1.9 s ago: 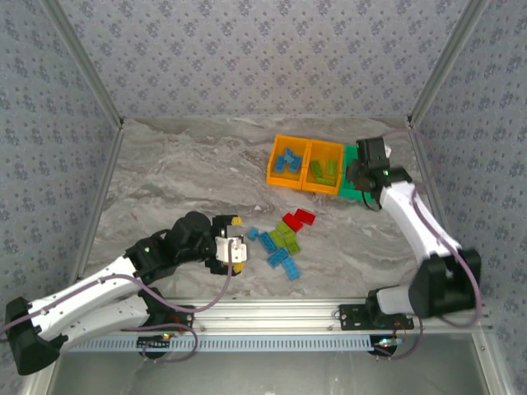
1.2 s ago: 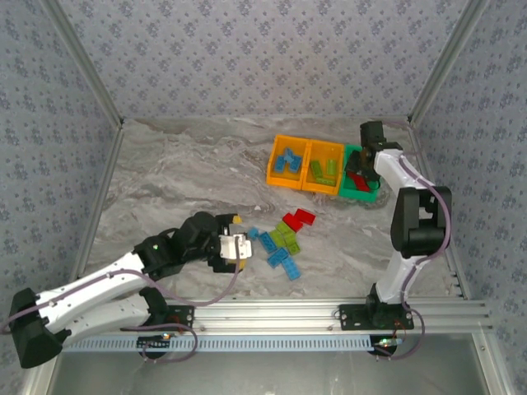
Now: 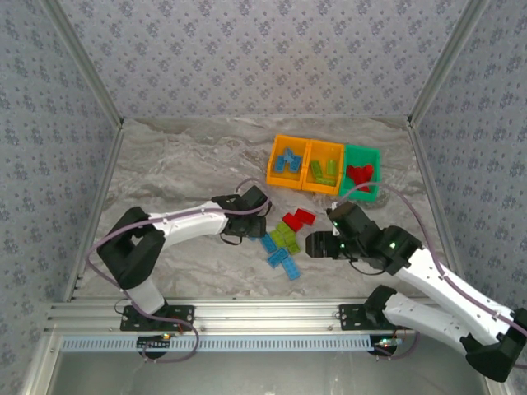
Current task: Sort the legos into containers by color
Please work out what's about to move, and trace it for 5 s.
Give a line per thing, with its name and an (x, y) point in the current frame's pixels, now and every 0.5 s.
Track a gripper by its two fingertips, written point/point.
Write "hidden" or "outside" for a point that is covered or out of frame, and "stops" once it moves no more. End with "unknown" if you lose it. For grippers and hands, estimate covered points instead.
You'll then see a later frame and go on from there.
small blue lego brick: (253, 234) (252, 237) (265, 204) hidden (287, 173) stops
long blue lego brick: (291, 268) (291, 268) (291, 268) (291, 268) (291, 268) (291, 268) hidden hidden (279, 160) stops
robot's left gripper: (239, 228)/(258, 229) (250, 230)/(257, 230) (266, 192)/(270, 192) (287, 153)/(293, 154) (276, 156)/(285, 159) (231, 197)/(241, 207) (225, 218)/(234, 238) (228, 217)/(238, 251) (231, 219)/(240, 253) (226, 218)/(237, 251) (226, 218)/(237, 250)
robot's right gripper: (309, 245)/(330, 245) (318, 256)/(338, 258) (316, 250)/(337, 253) (318, 238)/(339, 242) (317, 236)/(339, 239) (286, 250)/(307, 247) (289, 273)/(299, 269) (293, 245)/(302, 243) (292, 164)/(301, 164) (283, 151)/(297, 150) (307, 194)/(324, 192)

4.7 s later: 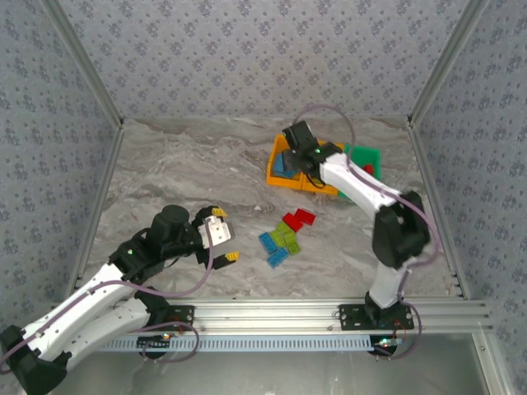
long red lego brick: (305, 216) (305, 216) (305, 216) hidden hidden hidden hidden (354, 160) stops
long red lego brick: (292, 222) (292, 222) (292, 222) (282, 218) (273, 215) (273, 215) (273, 215) (273, 215) hidden hidden (273, 215)
robot's left gripper: (226, 218)/(237, 251) (226, 218)/(237, 250) (227, 222)/(237, 255) (226, 221)/(236, 254) (225, 221)/(236, 254) (225, 222)/(236, 255) (225, 221)/(235, 254) (225, 222)/(235, 255) (235, 211)/(253, 236) (288, 241)/(300, 253) (293, 242)/(303, 253)
robot's right gripper: (290, 160)/(306, 158) (311, 220)/(328, 215) (310, 225)/(328, 221) (295, 217)/(316, 213) (293, 211)/(315, 209) (299, 208)/(316, 208) (355, 154)/(371, 162) (350, 140)/(375, 153) (312, 209)/(338, 213) (343, 249)/(370, 257) (343, 250)/(370, 258)

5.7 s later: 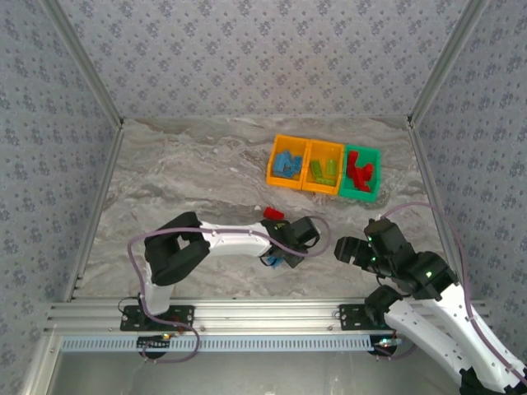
long red lego brick: (273, 215) (273, 215) (273, 215) (273, 215) hidden hidden hidden hidden hidden hidden (281, 206)
small green lego brick: hidden (287, 231) (287, 231) (287, 231) (287, 231) hidden hidden hidden hidden hidden (323, 171)
robot's left gripper: (293, 247)/(299, 253) (310, 180)/(317, 185) (320, 157)/(329, 163) (295, 178)/(305, 185) (272, 222)/(283, 230) (275, 230)/(287, 238) (285, 228)/(291, 232) (291, 220)/(295, 223) (320, 161)/(326, 166) (309, 166)/(318, 173) (234, 206)/(246, 222)
robot's right gripper: (340, 247)/(367, 256) (337, 241)/(362, 251) (337, 241)/(361, 251) (336, 243)/(360, 253) (330, 242)/(353, 253) (329, 242)/(352, 253) (329, 243)/(352, 253) (329, 243)/(352, 253) (328, 241)/(351, 252) (331, 240)/(354, 250) (287, 221)/(314, 222)

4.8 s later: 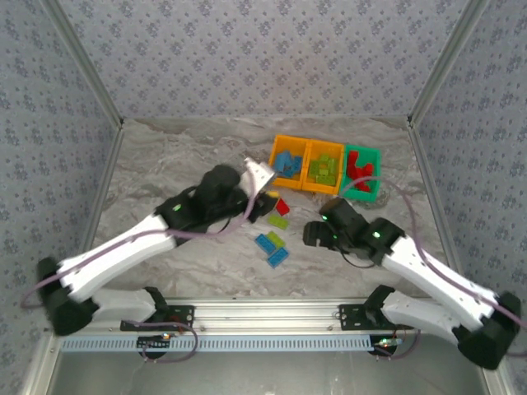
long red lego brick: (281, 206) (281, 206) (282, 206) hidden (357, 176) (353, 180) stops
robot's left gripper: (267, 184)/(276, 194) (220, 225)/(234, 256) (222, 229)/(233, 262) (222, 230)/(233, 263) (220, 222)/(234, 255) (212, 215)/(232, 243) (223, 211)/(252, 218) (261, 212)/(286, 223) (274, 213)/(295, 225) (262, 215)/(283, 227) (268, 219)/(282, 226)
robot's right gripper: (310, 234)/(337, 238) (270, 203)/(295, 201) (276, 204)/(288, 203) (286, 180)/(295, 180) (364, 164)/(372, 168) (353, 163)/(370, 171) (308, 178)/(330, 181) (313, 216)/(340, 217) (313, 236)/(340, 238) (313, 242)/(340, 244) (310, 244)/(336, 246)

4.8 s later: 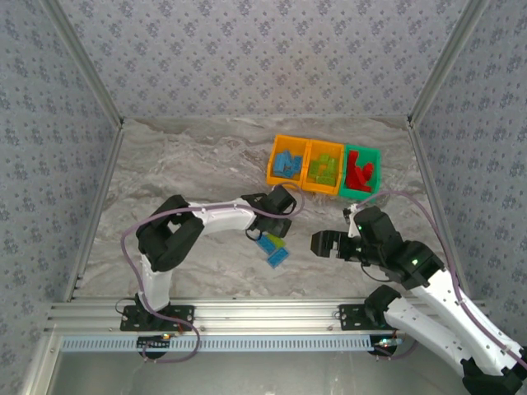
long blue lego brick: (265, 244) (265, 244) (265, 244) (265, 244) (265, 244) (265, 244) hidden hidden hidden (282, 162) (282, 162)
robot's left gripper: (265, 218)/(282, 227) (270, 218)/(284, 225) (309, 174)/(324, 182) (320, 159)/(338, 172) (281, 174)/(303, 189) (206, 208)/(228, 237) (207, 227)/(222, 259) (203, 229)/(219, 261) (204, 229)/(220, 259) stops
robot's right gripper: (313, 242)/(339, 245) (309, 245)/(336, 247) (315, 239)/(341, 242) (320, 241)/(345, 245) (317, 242)/(343, 246) (269, 248)/(295, 243) (256, 249)/(275, 240) (258, 243)/(266, 239) (275, 167)/(285, 165) (281, 152)/(298, 149) (281, 165)/(305, 161)

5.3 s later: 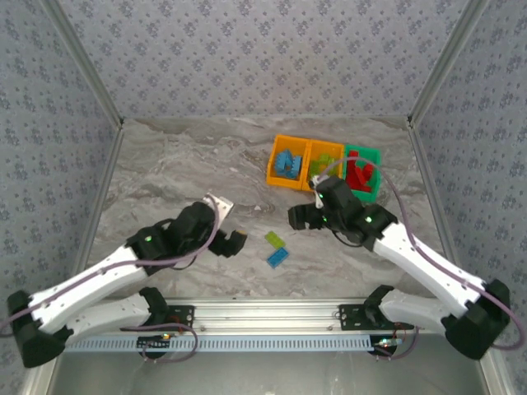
long blue lego brick: (278, 258) (278, 258) (278, 258) (278, 258) (278, 258) (278, 258) (278, 258) hidden hidden hidden (285, 159)
long green lego brick: (275, 239) (275, 239) (275, 239) (274, 241) hidden hidden hidden hidden (323, 159) hidden hidden
robot's left gripper: (216, 218)/(242, 234) (251, 238)/(275, 231) (267, 242)/(284, 235) (270, 242)/(278, 239) (290, 198)/(298, 197) (317, 162)/(327, 164) (315, 161)/(328, 165) (228, 179)/(248, 191) (218, 227)/(229, 261) (219, 231)/(228, 265) (219, 232)/(228, 265)
robot's right gripper: (293, 213)/(319, 209) (319, 222)/(347, 223) (320, 230)/(348, 230) (312, 248)/(339, 245) (321, 237)/(348, 236) (323, 235)/(350, 237) (324, 239)/(352, 240) (290, 252)/(318, 248) (266, 265)/(292, 251) (271, 262)/(287, 252) (288, 203)/(306, 200)

